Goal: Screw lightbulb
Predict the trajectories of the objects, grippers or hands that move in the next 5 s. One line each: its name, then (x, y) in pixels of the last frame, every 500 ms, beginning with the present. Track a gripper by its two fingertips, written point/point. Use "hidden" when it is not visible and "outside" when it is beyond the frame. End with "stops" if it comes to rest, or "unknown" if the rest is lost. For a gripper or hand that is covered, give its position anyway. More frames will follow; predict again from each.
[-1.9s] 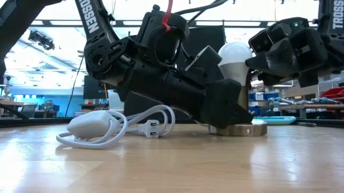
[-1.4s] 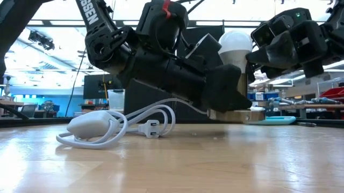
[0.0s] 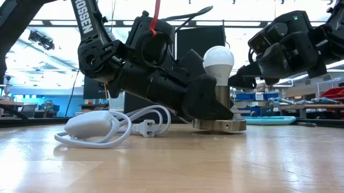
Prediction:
white light bulb: (219, 66) (219, 68) (219, 70) (219, 71) (220, 71) (220, 70) (220, 70) (218, 71) (216, 72) (215, 73) (213, 74)
robot's left gripper: (222, 113)/(232, 114) (224, 102)/(234, 101) (223, 119)/(233, 120) (223, 118)/(233, 120) (222, 119)/(234, 121) (224, 118)/(235, 120) (222, 119)/(234, 121) (222, 119)/(234, 121) (214, 120)/(228, 121) (212, 120)/(226, 120) (210, 119)/(224, 120)
robot's right gripper: (238, 72)/(223, 82) (236, 71)/(222, 81) (239, 79)/(224, 88) (226, 84)/(212, 91) (222, 85)/(208, 92) (222, 80)/(207, 87) (218, 82)/(207, 88) (215, 84)/(209, 88) (211, 86)/(208, 90) (207, 88)/(208, 91) (208, 88)/(213, 91)

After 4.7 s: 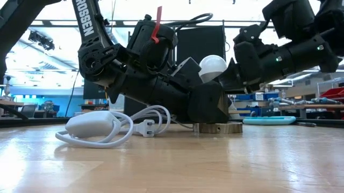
robot's left gripper: (211, 119)/(225, 120) (210, 120)/(223, 121) (210, 120)/(222, 121) (210, 121)/(222, 122) (208, 120)/(223, 122) (204, 118)/(220, 119) (215, 119)/(229, 121) (216, 118)/(230, 119) (215, 118)/(230, 119) (213, 118)/(228, 119) (206, 119)/(222, 120)
robot's right gripper: (205, 88)/(209, 91) (206, 88)/(211, 92) (205, 89)/(212, 92) (204, 90)/(208, 94) (213, 94)/(210, 96) (229, 99)/(222, 101) (227, 76)/(212, 85) (224, 78)/(211, 84) (211, 84)/(201, 89) (209, 83)/(201, 88) (202, 87)/(200, 90)

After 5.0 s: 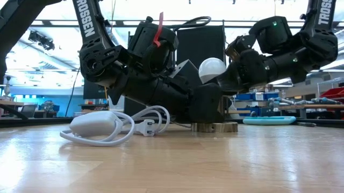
white light bulb: (213, 75) (213, 76) (211, 75) (210, 75) (215, 74) (220, 71) stops
brass lamp base with socket: (214, 113) (214, 113) (213, 113) (213, 113) (216, 113) (222, 113) stops
robot's left gripper: (206, 119)/(222, 120) (205, 119)/(221, 120) (204, 119)/(220, 120) (204, 119)/(220, 120) (212, 120)/(227, 122) (216, 116)/(232, 119) (210, 104)/(225, 106) (183, 85)/(190, 85) (171, 69)/(172, 75) (146, 46)/(142, 41) (122, 65)/(115, 56)
robot's right gripper: (202, 87)/(200, 90) (198, 86)/(201, 90) (197, 87)/(203, 91) (195, 87)/(198, 93) (219, 88)/(215, 94) (234, 73)/(228, 82) (242, 71)/(236, 81) (261, 40)/(250, 57) outside/(270, 10) outside/(280, 11) (311, 8)/(279, 29)

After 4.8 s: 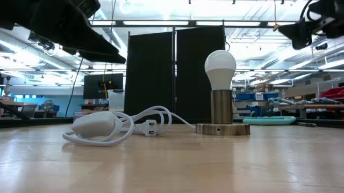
white light bulb: (220, 70) (220, 70) (220, 70) (220, 70) (220, 70) (220, 71) (219, 73) (217, 74) (215, 74) (213, 75) (212, 76)
brass lamp base with socket: (223, 113) (223, 113) (223, 113) (223, 113) (222, 113) (222, 113) (221, 113) (219, 113) (217, 113) (215, 113) (214, 113)
robot's left gripper: (127, 62)/(121, 55) (128, 60)/(124, 49) (159, 48)/(166, 35) (165, 54)/(173, 38) (182, 82)/(193, 75) (207, 105)/(223, 104) (211, 110)/(225, 111) (209, 110)/(223, 109) (209, 111)/(223, 110) (206, 111)/(220, 111) (209, 111)/(222, 113)
robot's right gripper: (311, 6)/(279, 27) outside/(278, 16) outside/(257, 10) outside/(251, 9) (249, 5)/(240, 21) (247, 53)/(242, 64) (241, 71)/(237, 79) (237, 80)/(233, 89) (227, 85)/(227, 94) (212, 84)/(220, 90) (211, 85)/(220, 91)

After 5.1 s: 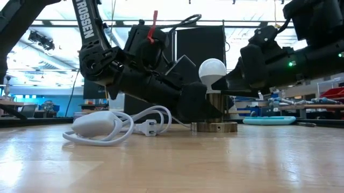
white light bulb: (212, 76) (211, 77) (211, 77) (211, 77) (211, 77) (211, 77) (210, 77) (212, 76) (213, 73) (214, 68) (214, 61)
brass lamp base with socket: (214, 113) (212, 113) (212, 113) (212, 113) (212, 113) (212, 113) (211, 113) (214, 113) (217, 113) (218, 108) (218, 101)
robot's left gripper: (209, 111)/(221, 114) (213, 113)/(222, 115) (214, 113)/(221, 114) (214, 114)/(220, 115) (214, 114)/(220, 116) (213, 114)/(220, 116) (212, 115)/(219, 117) (218, 116)/(223, 118) (222, 115)/(225, 117) (221, 115)/(225, 117) (220, 107)/(224, 109)
robot's right gripper: (212, 86)/(222, 91) (215, 89)/(225, 94) (210, 83)/(220, 90) (206, 87)/(220, 90) (200, 90)/(216, 93) (202, 88)/(217, 91) (202, 90)/(212, 91) (207, 93)/(212, 95) (216, 91)/(213, 94) (218, 95)/(214, 97) (220, 91)/(217, 95)

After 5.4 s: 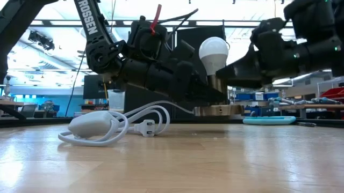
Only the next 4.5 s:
white light bulb: (214, 56) (214, 56) (215, 56) (216, 55) (216, 55) (215, 56) (215, 58) (213, 62) (210, 65) (209, 66)
brass lamp base with socket: (218, 96) (218, 96) (219, 96) (219, 97) (219, 97) (219, 97) (217, 98) (214, 101) (210, 102) (209, 103)
robot's left gripper: (221, 98)/(225, 97) (221, 97)/(225, 97) (222, 98)/(225, 97) (223, 99)/(225, 98) (224, 96)/(226, 95) (224, 94)/(226, 93) (221, 98)/(225, 98) (217, 101)/(222, 101) (212, 102)/(219, 102) (210, 103)/(218, 103)
robot's right gripper: (217, 74)/(218, 81) (197, 71)/(206, 76) (202, 74)/(208, 77) (209, 72)/(208, 77) (209, 69)/(202, 73) (210, 73)/(202, 80) (211, 74)/(206, 82) (206, 73)/(213, 79) (195, 79)/(211, 85) (195, 78)/(213, 84)

